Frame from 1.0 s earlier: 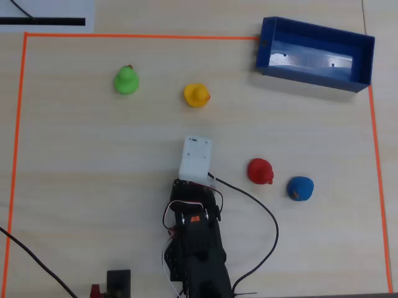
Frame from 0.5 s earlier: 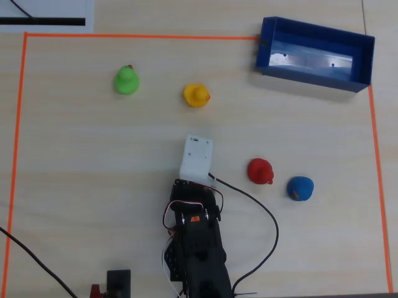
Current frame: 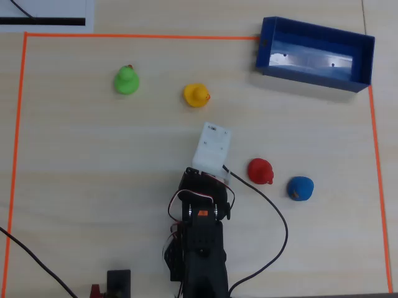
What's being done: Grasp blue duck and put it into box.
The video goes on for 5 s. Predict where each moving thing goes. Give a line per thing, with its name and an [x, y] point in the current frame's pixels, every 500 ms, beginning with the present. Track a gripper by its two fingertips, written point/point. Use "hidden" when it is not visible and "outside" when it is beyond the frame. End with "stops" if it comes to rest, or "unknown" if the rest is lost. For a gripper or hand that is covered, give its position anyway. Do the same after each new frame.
blue rubber duck: [300, 188] [300, 188] [300, 188] hidden hidden [300, 188] hidden hidden hidden [328, 52] [326, 58]
gripper: [201, 170]/[201, 170] [301, 136]/[293, 127] [366, 200]/[348, 173] [330, 195]/[309, 168] [322, 193]/[301, 166] [312, 196]/[291, 171] [306, 198]/[298, 188] [304, 191]/[301, 187] [322, 89]/[320, 85] [331, 51]/[329, 47] [347, 56]/[337, 42]

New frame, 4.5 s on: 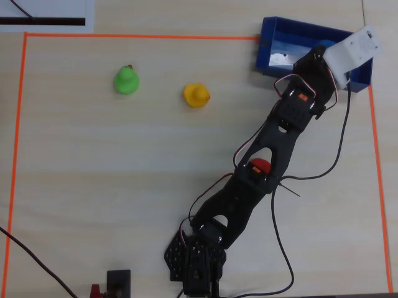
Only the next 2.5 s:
blue rubber duck: [328, 52] [326, 58] [325, 65] [324, 68] stops
gripper: [331, 51]/[329, 47] [347, 56]/[337, 42] [337, 61]/[334, 56] [203, 121]/[203, 121] [184, 182]/[184, 182] [187, 183]/[187, 183]

